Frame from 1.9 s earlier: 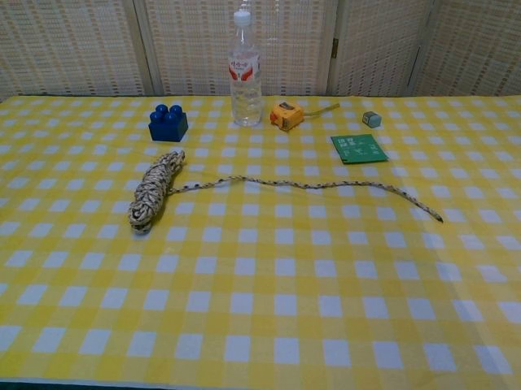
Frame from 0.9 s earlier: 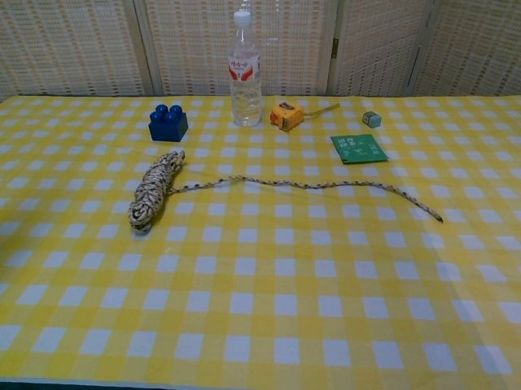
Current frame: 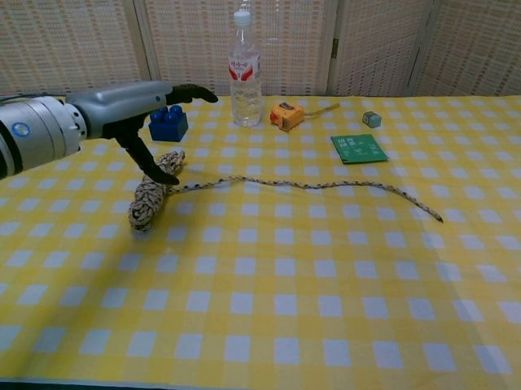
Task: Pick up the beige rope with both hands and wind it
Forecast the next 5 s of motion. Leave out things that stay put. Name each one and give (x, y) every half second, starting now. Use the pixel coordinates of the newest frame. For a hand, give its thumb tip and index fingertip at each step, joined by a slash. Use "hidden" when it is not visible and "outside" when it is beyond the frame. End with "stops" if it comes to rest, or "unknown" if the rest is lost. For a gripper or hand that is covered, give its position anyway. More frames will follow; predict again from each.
beige braided rope: (163, 188) (163, 188) (160, 185) (157, 185) (155, 186) (153, 186) (152, 181) (144, 156) (145, 157) (146, 160) (148, 160)
left robot hand: (178, 182)/(217, 100) (180, 208)/(208, 136) (154, 213)/(170, 145) (143, 210)/(153, 164) (142, 204)/(147, 172) (144, 202)/(147, 173) (145, 195)/(146, 168) (140, 170)/(141, 139) (142, 172)/(147, 136) (143, 176)/(149, 138) (145, 178)/(152, 139)
right robot hand: outside outside outside outside outside outside outside outside (519, 163)/(492, 137) (430, 171)/(416, 157) (380, 181)/(371, 171)

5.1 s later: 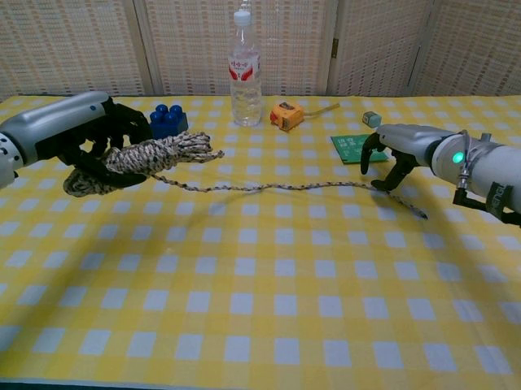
beige braided rope: (148, 160) (145, 162) (142, 163) (138, 164) (145, 147) (199, 141) (226, 151) (220, 136) (194, 92) (167, 47) (157, 34)
left robot hand: (146, 178)/(152, 139) (142, 179)/(148, 141) (138, 181)/(145, 143) (135, 181)/(142, 144) (142, 163)/(147, 124) (191, 158)/(199, 115) (223, 172)/(229, 134) (225, 154)/(219, 124) (198, 105)/(182, 85) (173, 47)/(153, 39) (170, 9)/(150, 5)
right robot hand: (372, 183)/(364, 173) (361, 188)/(357, 180) (361, 189)/(357, 182) (357, 188)/(357, 182) (346, 171)/(345, 164) (276, 95)/(278, 88) (229, 41)/(233, 32) (231, 16)/(235, 8) (270, 58)/(275, 49) (313, 122)/(316, 114) (322, 128)/(325, 121)

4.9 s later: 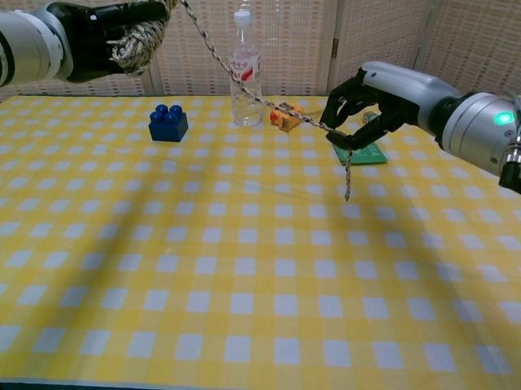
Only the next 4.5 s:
beige braided rope: (155, 34) (184, 40) (226, 72) (236, 110) (226, 120) (199, 94) (176, 51) (168, 33) (158, 29) (143, 40)
left robot hand: (165, 10)/(147, 7) (200, 25)/(178, 10) (228, 90)/(215, 48) (239, 130)/(236, 89) (234, 136)/(225, 105) (214, 102)/(195, 79) (188, 54)/(162, 36) (190, 18)/(162, 6) (181, 15)/(156, 0) (167, 27)/(142, 4)
right robot hand: (327, 136)/(329, 128) (295, 82)/(301, 77) (272, 41)/(278, 34) (247, 10)/(251, 4) (224, 18)/(228, 8) (233, 60)/(240, 51) (280, 85)/(287, 77) (277, 81)/(284, 75) (285, 70)/(290, 62) (355, 119)/(339, 30)

